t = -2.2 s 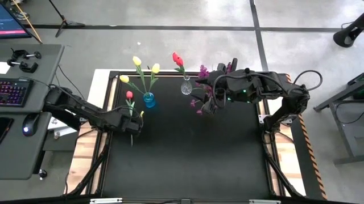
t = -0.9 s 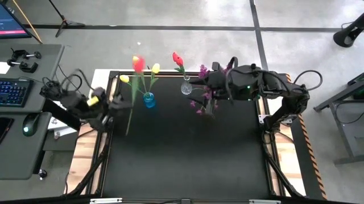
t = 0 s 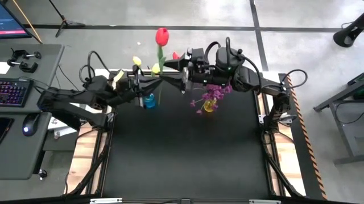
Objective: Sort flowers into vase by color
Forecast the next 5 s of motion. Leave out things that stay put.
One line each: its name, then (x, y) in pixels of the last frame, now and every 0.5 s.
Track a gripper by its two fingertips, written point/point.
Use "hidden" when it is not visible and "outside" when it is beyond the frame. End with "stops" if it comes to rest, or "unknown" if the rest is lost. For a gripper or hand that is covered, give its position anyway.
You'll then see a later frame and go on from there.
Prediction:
red tulip with green stem: (161, 63) (164, 63) (171, 58) (178, 52) (180, 43) (183, 46) (184, 53) (184, 52) (184, 53) (184, 66) (183, 69)
left gripper: (162, 78)/(162, 80) (165, 79)/(165, 81) (160, 76)/(162, 80) (155, 74)/(158, 79) (142, 79)/(145, 87) (142, 84)/(144, 92) stops
right gripper: (163, 64)/(160, 76) (164, 61)/(160, 70) (168, 59)/(166, 64) (172, 57)/(172, 58) (178, 45)/(178, 46) (181, 44)/(181, 46) (182, 50)/(182, 52) (182, 50)/(182, 51) (182, 50)/(182, 52) (185, 50)/(181, 56) (192, 51)/(193, 59)

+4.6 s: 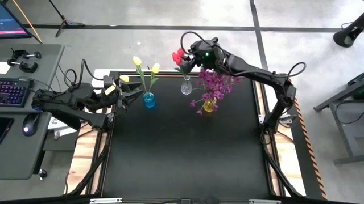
left gripper: (142, 83)/(143, 91) (139, 82)/(141, 90) (143, 91)/(144, 95) (147, 99)/(147, 101) (147, 103)/(146, 104) (146, 106)/(146, 107) (146, 109)/(145, 110) (145, 109)/(145, 110) (144, 109)/(144, 110) (142, 107)/(142, 108) (141, 106)/(140, 107)
right gripper: (185, 50)/(181, 57) (193, 52)/(196, 60) (204, 83)/(206, 88) (215, 115)/(216, 117) (220, 118)/(221, 120) (225, 122)/(226, 123) (229, 125)/(230, 126) stops

